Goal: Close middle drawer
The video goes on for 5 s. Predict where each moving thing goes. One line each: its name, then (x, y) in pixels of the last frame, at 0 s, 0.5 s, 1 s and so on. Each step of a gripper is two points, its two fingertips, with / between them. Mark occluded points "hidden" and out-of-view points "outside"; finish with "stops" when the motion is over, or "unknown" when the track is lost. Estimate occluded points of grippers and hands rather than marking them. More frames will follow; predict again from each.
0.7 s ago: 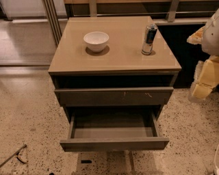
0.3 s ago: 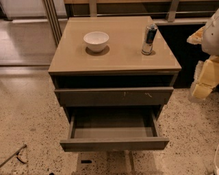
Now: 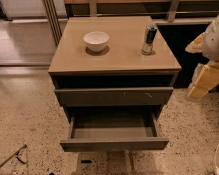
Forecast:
robot gripper: (185, 50)/(188, 98) (174, 86)/(176, 105) (166, 108)/(167, 114) (162, 119)/(163, 122) (160, 126)/(162, 129) (152, 144)/(153, 147) (147, 155)/(149, 159) (147, 155)/(148, 158) (144, 152)/(145, 156) (141, 150)/(142, 153) (140, 149)/(141, 151)

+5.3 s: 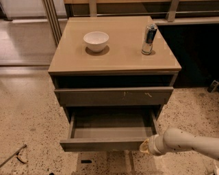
gray drawer: (114, 129) (114, 126) (114, 122) (114, 122) (114, 122) (114, 119) (114, 116) (113, 112) (113, 109) stops
robot gripper: (140, 148)/(140, 150) (139, 143)/(140, 145) (138, 136)/(138, 138) (137, 136)/(137, 138) (136, 135)/(137, 137) (136, 132)/(136, 135) (136, 129)/(136, 131) (136, 125)/(136, 127) (136, 121)/(135, 123) stops

